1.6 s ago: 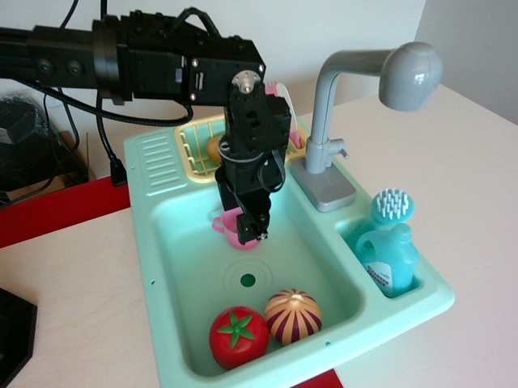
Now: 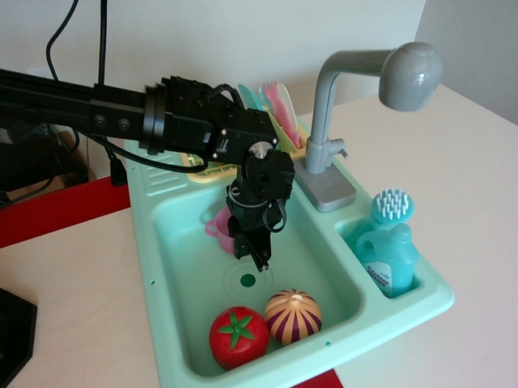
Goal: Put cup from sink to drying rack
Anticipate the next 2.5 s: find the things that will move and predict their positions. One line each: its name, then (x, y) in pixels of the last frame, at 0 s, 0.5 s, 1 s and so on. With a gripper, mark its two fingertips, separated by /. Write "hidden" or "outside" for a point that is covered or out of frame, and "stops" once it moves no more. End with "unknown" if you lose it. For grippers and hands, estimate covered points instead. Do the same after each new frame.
pink plastic cup: (231, 230) (240, 182) (232, 145) (222, 122) (220, 145) (216, 153)
black robot gripper: (240, 255)/(235, 238) (251, 209)/(245, 190) (243, 169)/(238, 150) (233, 143)/(228, 125) (230, 165)/(226, 148) (224, 171)/(221, 155)

